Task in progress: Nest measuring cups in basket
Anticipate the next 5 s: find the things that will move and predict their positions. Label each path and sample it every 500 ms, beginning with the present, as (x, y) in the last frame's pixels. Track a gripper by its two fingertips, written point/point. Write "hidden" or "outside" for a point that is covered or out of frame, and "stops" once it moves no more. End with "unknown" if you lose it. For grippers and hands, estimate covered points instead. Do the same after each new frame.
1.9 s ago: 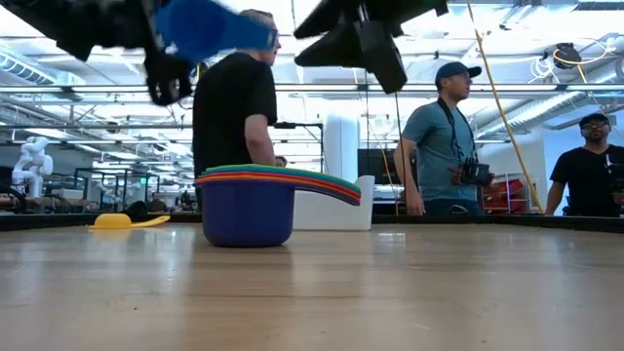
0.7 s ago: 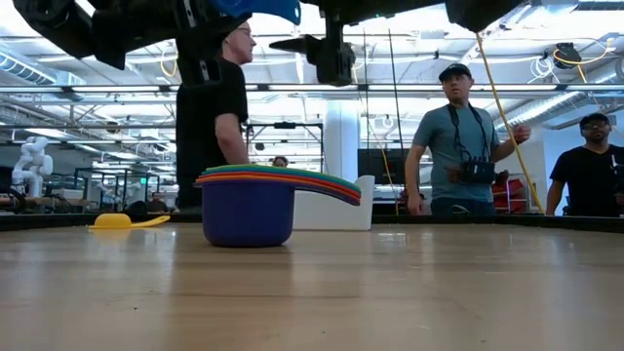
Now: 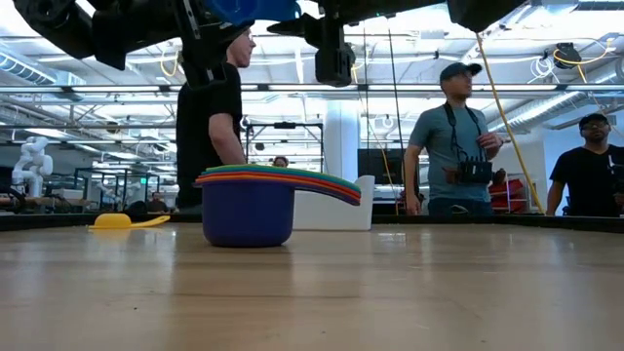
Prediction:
blue measuring cup: (250, 4) (252, 9) (227, 40) (264, 83) (266, 156) (259, 157) (265, 180) stops
yellow measuring cup: (122, 222) (122, 222) (122, 222) (122, 222) (122, 222) (122, 222) (122, 222) (122, 222) (124, 222) (128, 219) (158, 165)
robot's left gripper: (253, 18)/outside (250, 34)/outside (231, 89)/(227, 48) (230, 100)/(228, 63) (227, 107)/(227, 72) (224, 112)/(224, 77) (197, 150)/(203, 124) (125, 191)/(137, 196) (113, 213)/(132, 217) (109, 229)/(121, 231) (157, 178)/(165, 158)
robot's right gripper: (269, 30)/(268, 10) (279, 49)/(281, 32) (272, 100)/(272, 93) (313, 115)/(313, 119) (321, 153)/(320, 156) (315, 151)/(313, 153) (334, 142)/(326, 147) (305, 103)/(304, 111) (306, 103)/(305, 111) (305, 103)/(304, 111) (305, 109)/(302, 106)

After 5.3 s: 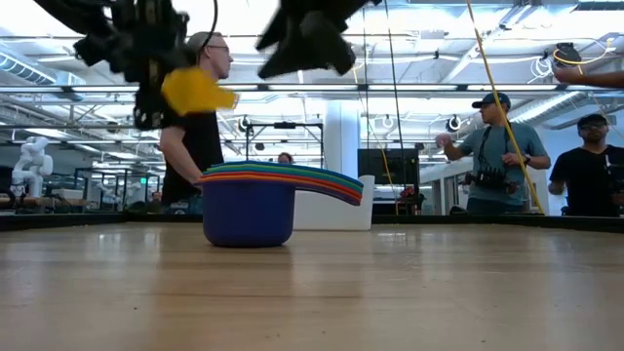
yellow measuring cup: (195, 92) (229, 8) (242, 4) (249, 6) (255, 5) (271, 0) (277, 24) (263, 46) (262, 94) (262, 142) (264, 164)
robot's left gripper: (186, 107)/(185, 74) (215, 19)/outside (226, 13)/outside (236, 11)/outside (244, 23)/outside (248, 31)/outside (230, 67)/(228, 47) (218, 85)/(218, 74) stops
robot's right gripper: (264, 77)/(262, 54) (270, 54)/(268, 9) (270, 51)/(270, 8) (267, 45)/(267, 14) (267, 42)/(268, 23) (274, 29)/(283, 19) (300, 71)/(301, 79) (312, 85)/(310, 94) (320, 114)/(318, 121) (334, 151)/(332, 156) (326, 146)/(323, 152)

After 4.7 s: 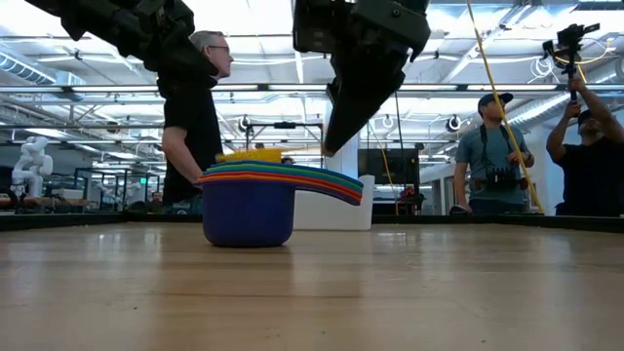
blue measuring cup: (265, 180) (265, 180) (265, 180) (265, 180) (265, 180) (263, 179) (265, 177) (262, 169) (255, 130) (276, 123) (299, 155)
yellow measuring cup: (261, 161) (266, 167) (270, 173) (270, 173) (270, 173) (268, 171) (269, 170) (267, 161) (260, 124) (279, 118) (302, 151)
purple measuring cup: (254, 211) (254, 211) (254, 211) (254, 211) (254, 211) (253, 211) (253, 211) (251, 201) (243, 158) (266, 143) (292, 172)
red measuring cup: (259, 201) (259, 201) (259, 201) (259, 201) (259, 201) (258, 200) (258, 200) (256, 191) (249, 149) (270, 137) (294, 166)
orange measuring cup: (261, 194) (261, 194) (261, 194) (261, 194) (261, 194) (260, 193) (260, 193) (258, 184) (251, 142) (272, 132) (296, 163)
green measuring cup: (263, 186) (263, 186) (263, 186) (263, 186) (263, 186) (262, 185) (262, 184) (260, 175) (254, 136) (274, 127) (298, 159)
robot's left gripper: (218, 84)/(217, 73) (217, 85)/(217, 74) (207, 97)/(207, 87) (206, 98)/(206, 88) (207, 98)/(206, 88) (207, 98)/(206, 88) (206, 98)/(206, 88) (204, 101)/(203, 91) (201, 104)/(200, 94) stops
robot's right gripper: (331, 149)/(329, 155) (305, 129)/(303, 137) (296, 115)/(296, 134) (307, 201)/(306, 201) (323, 209)/(320, 207) (327, 210)/(324, 208) (329, 207)/(324, 204) (328, 207)/(324, 204) (306, 159)/(305, 160) (314, 141)/(315, 142) (339, 160)/(340, 160)

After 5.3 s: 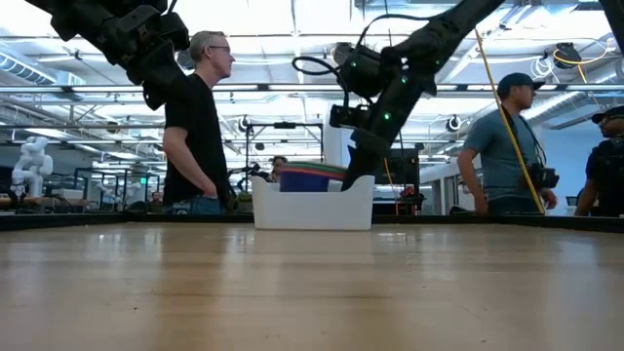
blue measuring cup: (313, 175) (318, 190) stops
yellow measuring cup: (315, 171) (321, 186) stops
purple measuring cup: (307, 189) (312, 206) stops
red measuring cup: (309, 184) (314, 201) stops
orange measuring cup: (310, 181) (315, 197) stops
green measuring cup: (312, 177) (317, 193) stops
robot's left gripper: (200, 106)/(198, 96) (203, 104)/(202, 95) (201, 95)/(200, 85) (163, 10)/(161, 3) (114, 4)/(114, 3) (120, 28)/(120, 27) (148, 51)/(148, 51) (161, 57)/(160, 55) (163, 65)/(162, 63) stops
robot's right gripper: (343, 191)/(345, 189) (344, 201)/(347, 198) (346, 162)/(350, 162) (396, 39)/(399, 46) (443, 47)/(444, 49) (469, 38)/(469, 38) (477, 62)/(477, 62) (473, 74)/(473, 74) stops

